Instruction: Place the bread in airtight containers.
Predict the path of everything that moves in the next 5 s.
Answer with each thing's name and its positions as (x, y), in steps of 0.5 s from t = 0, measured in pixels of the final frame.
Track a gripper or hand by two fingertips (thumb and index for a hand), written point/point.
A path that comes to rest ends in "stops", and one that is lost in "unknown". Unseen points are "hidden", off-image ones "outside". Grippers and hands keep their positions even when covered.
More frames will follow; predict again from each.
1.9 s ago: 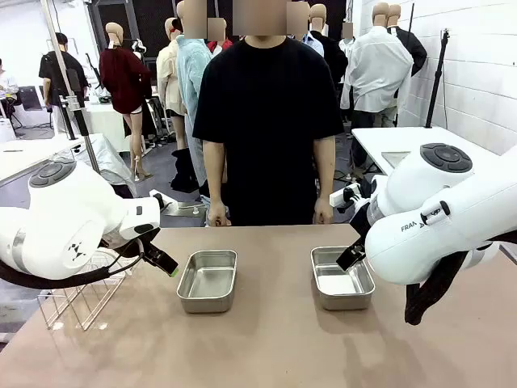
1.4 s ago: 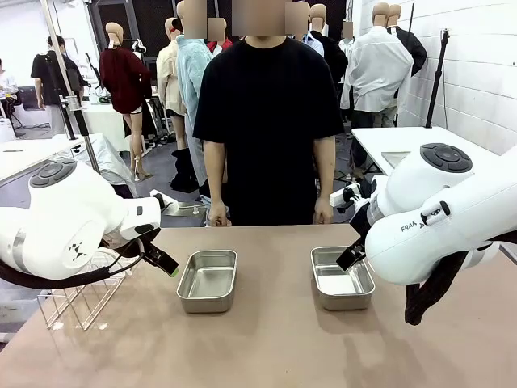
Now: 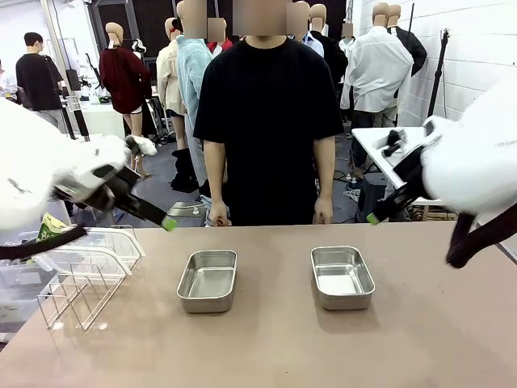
perforated metal tray: (426, 165) (426, 165) (426, 165) (426, 165) (426, 165) (425, 165) (399, 163) (292, 183) (266, 191) stops
golden croissant: hidden (422, 163) (422, 163) (422, 163) (422, 163) (422, 162) (391, 158) (275, 177) (247, 185) stops
golden croissant: hidden (418, 158) (418, 158) (418, 158) (418, 158) (418, 156) (402, 153) (304, 176) (279, 184) stops
metal serving tongs: hidden (422, 171) (422, 171) (422, 171) (422, 171) (422, 171) (380, 168) (245, 180) (216, 186) stops
hand on the left: (225, 225)/(220, 227) (226, 225)/(221, 227) (233, 224)/(225, 227) (323, 194)/(321, 204) (410, 166)/(410, 175) (422, 172)/(420, 180) (363, 171)/(361, 179) (238, 172)/(232, 178) (208, 177)/(202, 183) (203, 182)/(198, 188) (207, 180)/(201, 185)
hand on the right: (317, 222)/(325, 225) (317, 222)/(325, 225) (320, 220)/(327, 222) (362, 170)/(364, 178) (386, 144)/(387, 150) (394, 146)/(396, 153) (395, 145)/(402, 146) (338, 170)/(346, 174) (321, 177)/(329, 182) stops
robot's left gripper: (172, 228)/(150, 217) (147, 207)/(128, 201) (152, 215)/(134, 209) stops
robot's right gripper: (396, 205)/(371, 221) (421, 185)/(404, 198) (415, 195)/(399, 208) stops

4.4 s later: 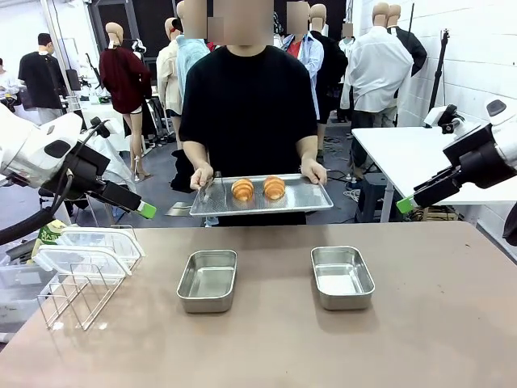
perforated metal tray: (262, 195) (265, 193) (268, 191) (270, 189) stops
golden croissant: (242, 190) (246, 188) (249, 185) (251, 183) stops
golden croissant: (274, 188) (277, 186) (280, 184) (283, 183) stops
metal serving tongs: (214, 190) (217, 187) (220, 185) (222, 183) stops
hand on the left: (203, 183)/(197, 188) (206, 180)/(200, 186) (210, 178)/(203, 183) (212, 176)/(206, 181) stops
robot's left gripper: (152, 214)/(133, 208) (152, 214)/(133, 208) (152, 214)/(133, 208) (190, 218)/(167, 215) (204, 237)/(173, 241) (193, 261)/(157, 265) (197, 268)/(162, 273) (196, 275)/(162, 280) (195, 275)/(161, 277) (199, 275)/(167, 276) (201, 276)/(168, 278)
robot's right gripper: (417, 194)/(400, 207) (417, 194)/(400, 207) (417, 194)/(400, 207) (403, 195)/(375, 205) (391, 243)/(356, 247) (387, 248)/(352, 248) (388, 258)/(353, 259) (382, 262)/(347, 264) (379, 274)/(346, 276) (378, 276)/(344, 278) (378, 280)/(344, 282)

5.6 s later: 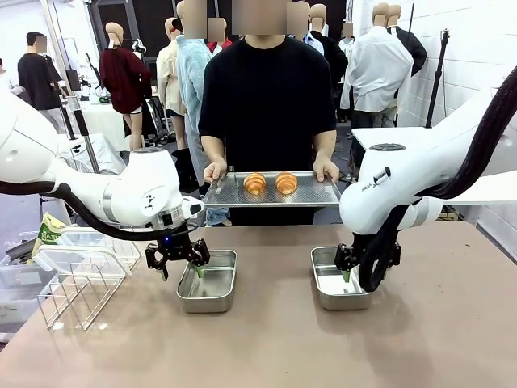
stainless steel container: (208, 280) (208, 280) (206, 281) (204, 281) (202, 279) (196, 260) (192, 240) (192, 232) (193, 225) stops
stainless steel container: (342, 277) (342, 277) (342, 277) (343, 278) (344, 277) (361, 253) (378, 228) (382, 223) (385, 218) stops
robot's left gripper: (200, 277)/(168, 279) (202, 280)/(176, 280) (196, 284)/(184, 284) (189, 283)/(188, 283) (188, 283)/(187, 283) (180, 267)/(179, 267) (174, 235)/(173, 235) stops
robot's right gripper: (380, 279)/(346, 281) (379, 280)/(346, 282) (371, 285)/(354, 286) (363, 285)/(362, 285) (363, 284)/(362, 284) (376, 267)/(375, 267) (405, 227)/(404, 227) (411, 223)/(410, 223) stops

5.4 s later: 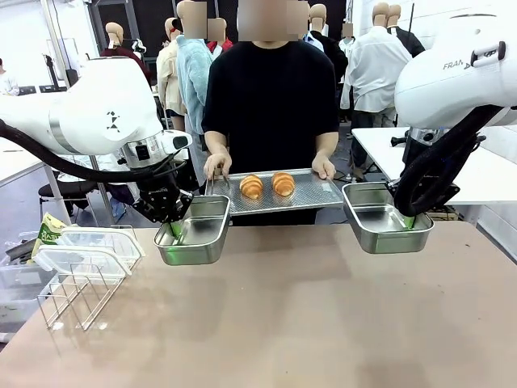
perforated metal tray: (274, 192) (275, 198) (277, 203) (279, 203) (278, 201) (275, 200) (270, 196) (264, 192) (263, 190) (266, 187) (274, 180)
golden croissant: (251, 187) (248, 178) (244, 168) (215, 194) (208, 221) (204, 230) stops
golden croissant: (283, 183) (286, 187) (289, 190) (292, 189) (290, 188) (287, 188) (280, 185) (273, 182) (271, 179) (274, 176) (283, 171)
metal serving tongs: (219, 179) (226, 169) (233, 160) (213, 169) (208, 181) (211, 167) (218, 171) (224, 175) (228, 177) (232, 176) (238, 171)
hand on the left: (225, 174)/(209, 177) (231, 163)/(217, 171) (236, 152)/(225, 165) (221, 154)/(204, 164) (218, 158)/(200, 164) (220, 145)/(200, 154) (223, 155)/(206, 163) (226, 165)/(211, 173) (228, 169)/(214, 178) (230, 168)/(217, 177) (241, 162)/(227, 171)
hand on the right: (323, 176)/(330, 179) (324, 177)/(331, 179) (325, 177)/(332, 179) (327, 175)/(334, 177) (326, 173)/(334, 175) (323, 173)/(330, 175) (316, 173)/(324, 175) (310, 172)/(317, 175) (306, 170)/(313, 173) (309, 167)/(315, 170) (321, 164)/(329, 167)

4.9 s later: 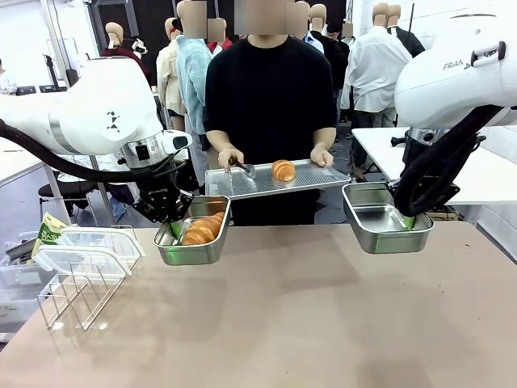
stainless steel container: (193, 230) (197, 243) (201, 256) (202, 266) (202, 274) (204, 278) stops
golden croissant: (204, 230) (207, 243) (211, 257) (212, 268) (211, 276) (213, 280) stops
robot's left gripper: (177, 234)/(176, 234) (181, 236)/(180, 236) (187, 257)/(186, 257) (184, 273)/(183, 273) (185, 277)/(184, 277) (187, 281)/(186, 281) (189, 281)/(182, 281) (197, 277)/(174, 278) (202, 273)/(169, 275) stops

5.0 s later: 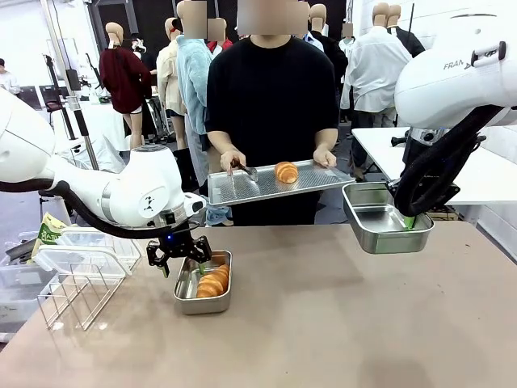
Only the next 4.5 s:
perforated metal tray: (279, 182) (279, 182) (279, 182) (279, 183) (279, 183) (280, 183) (280, 187) (280, 193) (286, 193) (295, 191)
golden croissant: (286, 172) (286, 172) (286, 172) (286, 172) (286, 172) (287, 172) (288, 175) (288, 179) (300, 172) (336, 159)
metal serving tongs: (241, 172) (241, 173) (241, 173) (241, 173) (241, 173) (241, 172) (253, 166) (269, 161) (279, 159) (305, 141)
hand on the left: (244, 165)/(230, 174) (245, 165)/(230, 174) (244, 165)/(230, 174) (244, 165)/(229, 174) (244, 165)/(229, 174) (244, 163)/(231, 172) (251, 157)/(240, 168) (262, 151)/(252, 163) (270, 146)/(261, 159) (292, 120)/(280, 133)
robot's left gripper: (202, 273)/(169, 275) (202, 273)/(169, 275) (202, 273)/(169, 275) (200, 250)/(167, 249) (185, 215)/(156, 208) (180, 214)/(151, 207) stops

